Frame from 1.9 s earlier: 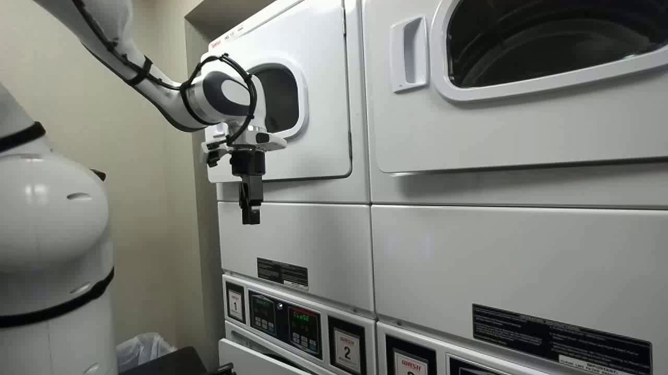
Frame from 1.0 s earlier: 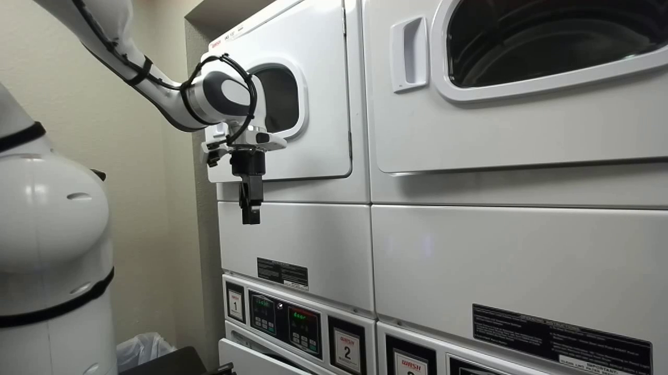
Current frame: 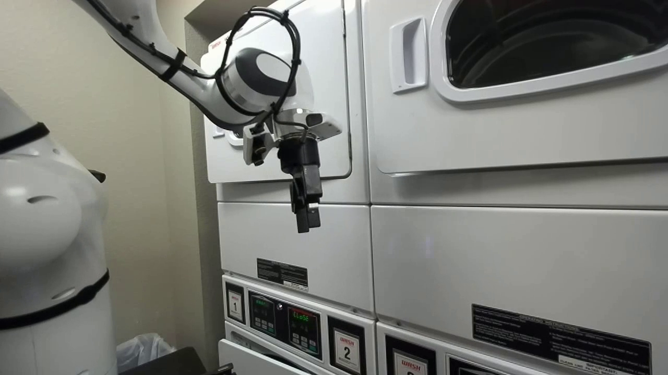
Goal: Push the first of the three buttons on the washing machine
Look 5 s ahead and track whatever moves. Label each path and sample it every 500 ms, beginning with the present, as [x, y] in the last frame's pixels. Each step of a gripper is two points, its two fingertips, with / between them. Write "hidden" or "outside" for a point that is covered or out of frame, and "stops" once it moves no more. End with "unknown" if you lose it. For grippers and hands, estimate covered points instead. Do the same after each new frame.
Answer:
gripper: [315, 227]/[304, 231] [354, 260]/[346, 259] [375, 290]/[375, 290] [384, 309]/[383, 309] [380, 325]/[380, 325] [398, 374]/[397, 374] outside outside outside stops

